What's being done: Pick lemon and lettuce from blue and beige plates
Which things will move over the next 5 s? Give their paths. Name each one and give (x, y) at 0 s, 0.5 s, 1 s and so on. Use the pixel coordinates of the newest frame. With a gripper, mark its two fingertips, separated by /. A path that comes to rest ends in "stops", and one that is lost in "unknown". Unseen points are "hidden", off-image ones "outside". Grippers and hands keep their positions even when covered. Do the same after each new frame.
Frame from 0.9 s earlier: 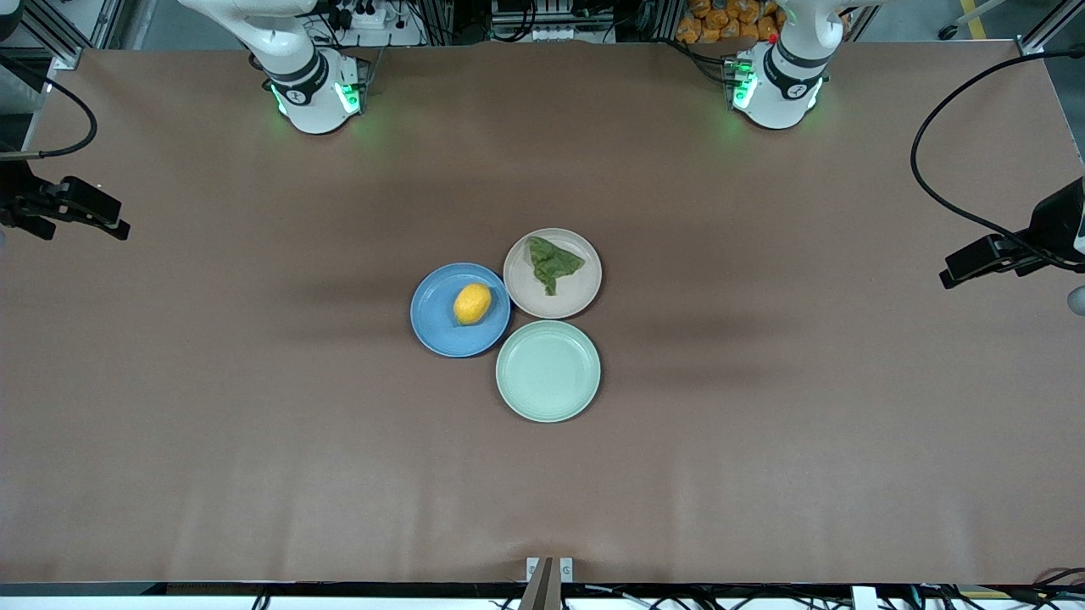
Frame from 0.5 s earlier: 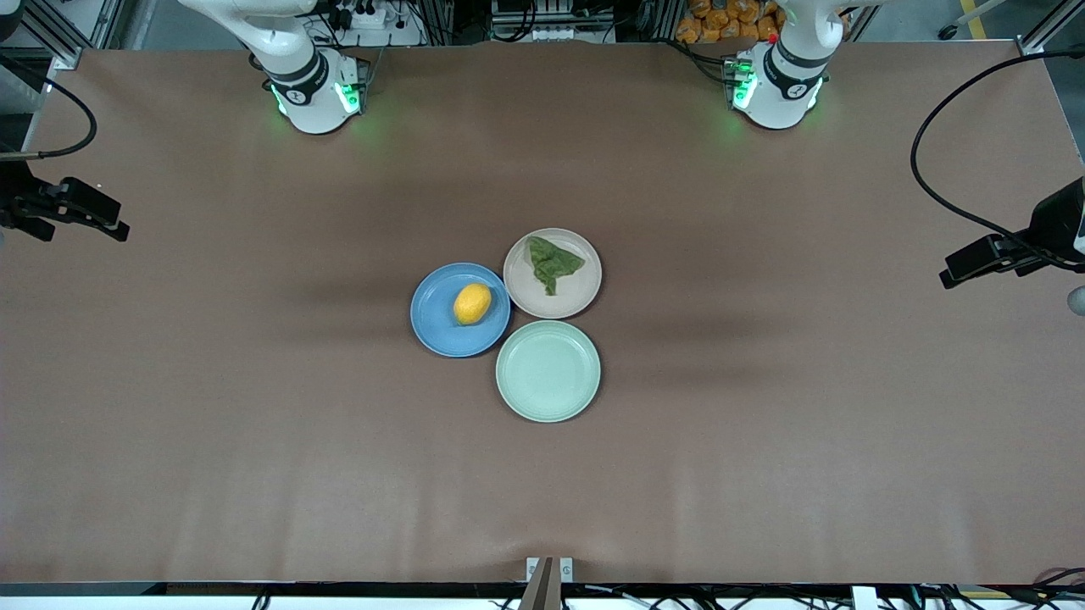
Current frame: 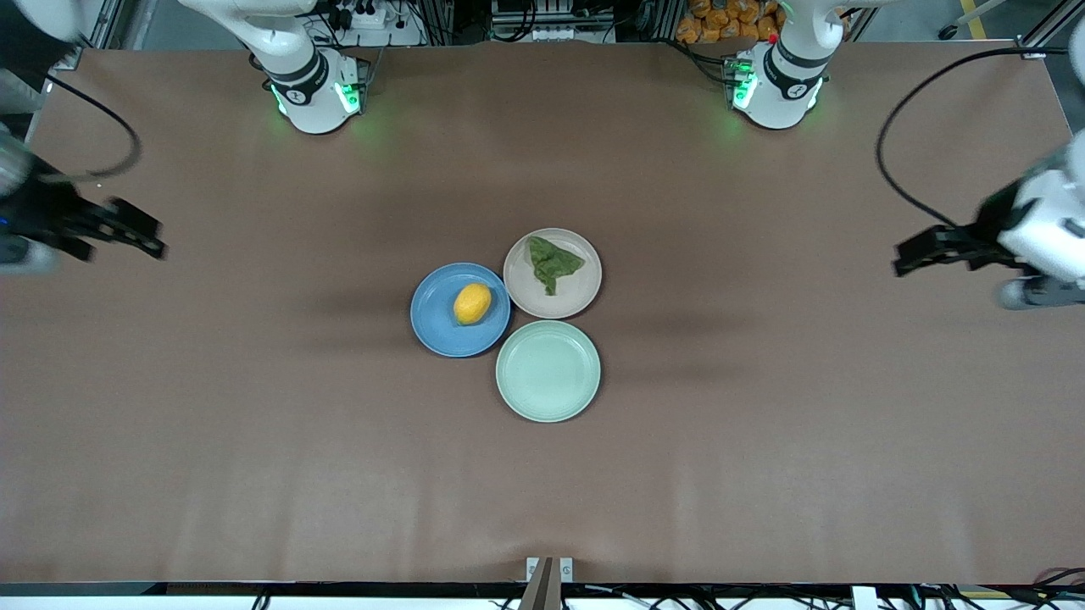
yellow lemon: (473, 303) (473, 303) (473, 303) (473, 303) (473, 303) (418, 323) (310, 353) (268, 364) (284, 364) stops
green lettuce leaf: (553, 263) (553, 263) (553, 263) (553, 263) (553, 263) (553, 263) (553, 263) (553, 263) (554, 264) (576, 280) (685, 312)
robot's left gripper: (900, 272)/(967, 264) (747, 248)/(810, 250) (637, 249)/(691, 248) (567, 266)/(615, 261) (562, 277)/(607, 270) (547, 280)/(590, 274) (537, 278)/(578, 271) (538, 276)/(573, 270) (557, 277)/(560, 276) (588, 285)/(589, 285) (690, 311)/(691, 311)
robot's right gripper: (92, 254)/(158, 252) (276, 299)/(329, 302) (399, 309)/(444, 319) (446, 305)/(486, 319) (464, 301)/(490, 310) (414, 319)/(444, 327) (279, 351)/(312, 353) (261, 362)/(292, 361) (272, 367)/(306, 367) (234, 392)/(282, 391) (151, 363)/(208, 366)

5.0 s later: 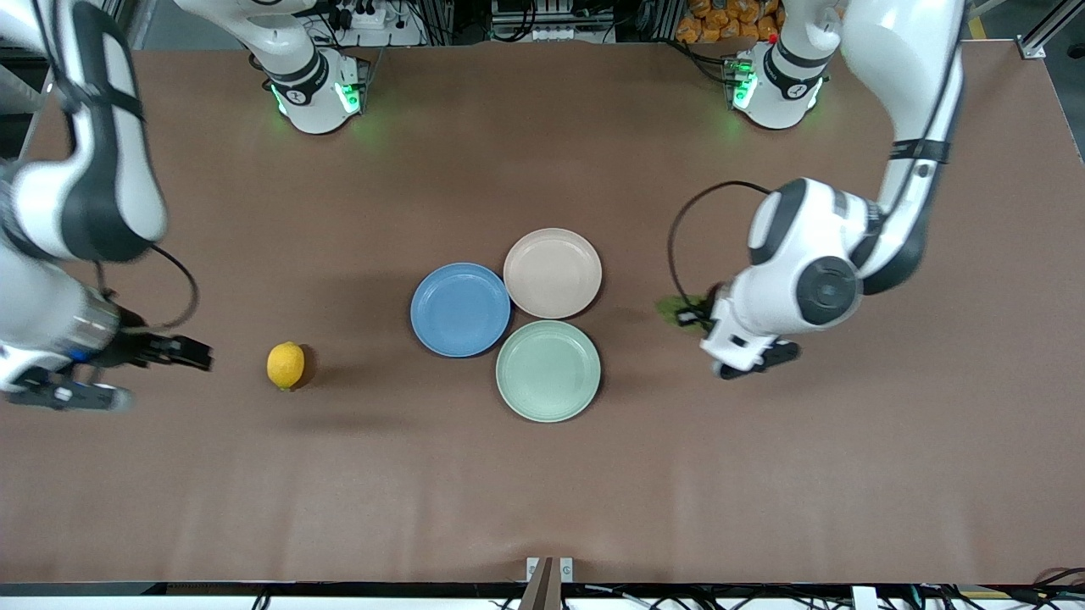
green lettuce leaf: (685, 312) (749, 327) (779, 336) stops
robot's left gripper: (690, 311)/(691, 311) (777, 334)/(778, 334) (803, 339)/(804, 339) (792, 343)/(814, 338) (810, 361)/(855, 350) (862, 340)/(914, 328) (904, 311)/(964, 298) (955, 269)/(1023, 258) stops
robot's right gripper: (151, 363)/(208, 366) (70, 306)/(135, 311) outside/(58, 257) outside/(55, 220) outside/(69, 225) outside/(53, 228) (11, 228)/(84, 232) (48, 233)/(120, 234) (44, 234)/(116, 235) (33, 236)/(105, 238) (31, 253)/(103, 256)

